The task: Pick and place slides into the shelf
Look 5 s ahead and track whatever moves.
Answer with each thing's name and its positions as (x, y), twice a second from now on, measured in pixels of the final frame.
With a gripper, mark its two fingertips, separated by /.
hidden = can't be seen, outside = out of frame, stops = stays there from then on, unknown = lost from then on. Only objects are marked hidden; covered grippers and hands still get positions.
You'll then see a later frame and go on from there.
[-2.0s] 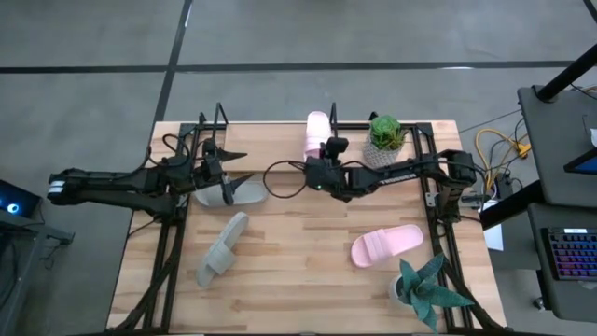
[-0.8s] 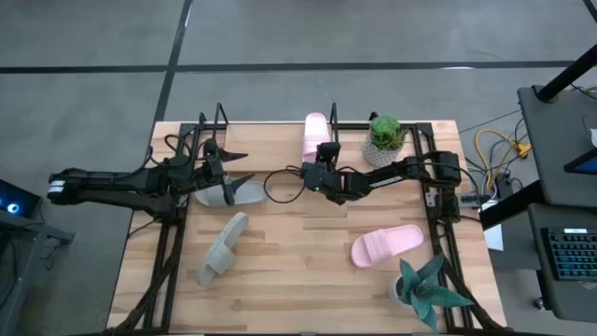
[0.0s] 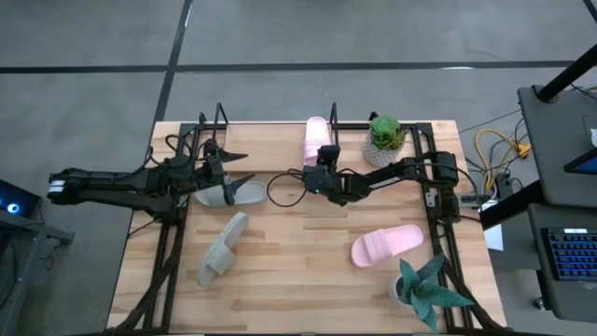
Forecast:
robot's right gripper: (319, 151)/(319, 151) (320, 153)/(320, 151) (320, 156)/(321, 149) (319, 159)/(320, 150) (318, 161)/(319, 151) (319, 163)/(320, 153) (321, 179)/(323, 167) (331, 201)/(333, 189) (362, 211)/(367, 203) (373, 229)/(380, 219) (382, 241)/(393, 230)

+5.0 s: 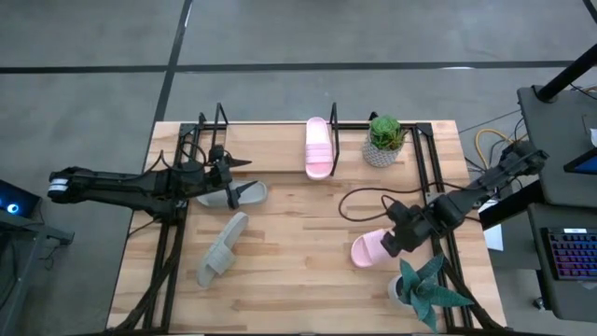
pink slide sandal: (386, 245) (386, 245) (386, 245) (384, 245) (379, 239) (370, 218) (361, 191) (353, 179) (350, 176) stops
robot's left gripper: (251, 162)/(257, 179) (251, 162)/(257, 179) (251, 162)/(257, 179) (251, 162)/(257, 179) (251, 162)/(257, 179) (255, 166)/(259, 184) (273, 174)/(275, 192) (288, 175)/(289, 189) (301, 186)/(300, 184) (311, 186)/(309, 181) (316, 183)/(314, 180)
robot's right gripper: (382, 241)/(392, 230) (378, 244)/(389, 235) (374, 248)/(382, 242) (378, 246)/(379, 244) (373, 244)/(373, 244) (360, 224)/(360, 224) (350, 201)/(350, 200) (346, 188)/(346, 188) (341, 182)/(341, 182) stops

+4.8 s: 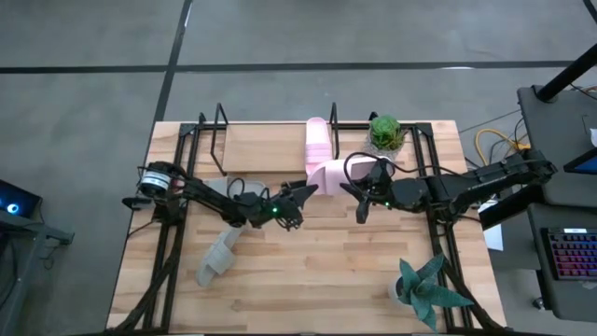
pink slide sandal: (349, 176) (348, 178) (337, 159) (323, 141) (304, 125) (289, 116) (281, 119) (296, 139) (306, 148) (313, 154) (314, 154)
robot's left gripper: (316, 185)/(313, 181) (316, 181)/(315, 181) (310, 174)/(310, 174) (288, 154)/(288, 155) (290, 153)/(290, 153) (253, 135)/(254, 136) (268, 147)/(269, 147) (278, 164)/(278, 164) (284, 170)/(284, 171) (289, 174)/(290, 174) (290, 174)/(290, 175)
robot's right gripper: (341, 183)/(341, 183) (340, 186)/(340, 186) (340, 183)/(342, 179) (351, 162)/(356, 154) (357, 152)/(361, 145) (357, 155)/(361, 149) (338, 170)/(340, 161) (323, 162)/(322, 150) (325, 156)/(322, 146) (328, 154)/(324, 144) (330, 152)/(328, 140)

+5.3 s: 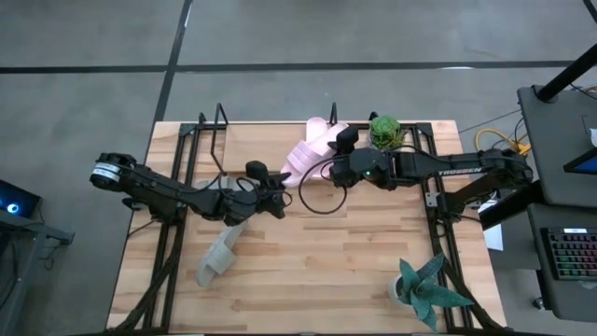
pink slide sandal: (313, 154) (313, 151) (311, 159) (309, 163) (310, 163) (306, 157) (295, 138) (286, 136) (284, 137) (289, 144) (290, 145)
robot's left gripper: (290, 174)/(291, 175) (276, 165)/(279, 174) (273, 173)/(275, 185) (289, 165)/(291, 176) (295, 159)/(296, 169) (294, 161)/(295, 162) (280, 145)/(280, 145) (276, 145)/(276, 145) (278, 144)/(278, 144) (286, 151)/(286, 151) (287, 150)/(287, 150)
robot's right gripper: (329, 150)/(328, 144) (330, 148)/(330, 145) (326, 157)/(325, 155) (324, 159)/(323, 157) (324, 159)/(323, 156) (323, 160)/(323, 158) (331, 147)/(335, 132) (338, 140)/(346, 125) stops

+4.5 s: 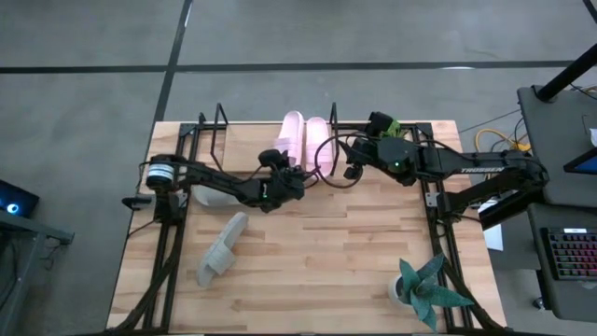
robot's left gripper: (286, 151)/(286, 151) (287, 150)/(287, 150) (295, 156)/(295, 157) (294, 151)/(298, 162) (300, 153)/(304, 166) (294, 172)/(294, 184) (255, 189)/(255, 195) (242, 221)/(242, 226) (218, 248)/(220, 253) (237, 256)/(240, 260) (221, 277)/(226, 280)
robot's right gripper: (339, 140)/(346, 126) (339, 142)/(347, 127) (339, 142)/(346, 128) (339, 142)/(346, 128) (339, 144)/(346, 129) (336, 147)/(343, 133) (331, 162)/(336, 147) stops

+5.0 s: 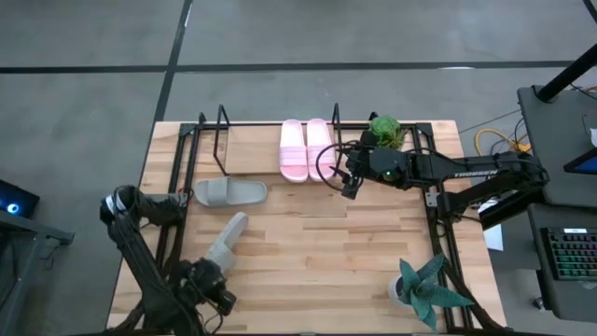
gray slide sandal: (222, 250) (222, 250) (222, 250) (222, 250) (222, 250) (224, 248) (227, 245) (231, 240) (236, 239) (246, 250) (251, 259)
robot's left gripper: (221, 277)/(226, 280) (212, 284)/(217, 287) (206, 283)/(218, 291) (208, 277)/(221, 284) (211, 271)/(224, 278) (217, 264)/(229, 272) (226, 262)/(231, 265) (229, 262)/(229, 262) (225, 254)/(225, 254) (225, 277)/(225, 277) (222, 271)/(222, 271)
robot's right gripper: (330, 166)/(335, 151) (329, 165)/(334, 151) (329, 165)/(334, 151) (329, 165)/(335, 151) (329, 165)/(335, 151) (329, 165)/(335, 151) (329, 165)/(335, 151) (329, 167)/(334, 153) (324, 216)/(322, 201) (326, 235)/(324, 230) (309, 242)/(309, 244)

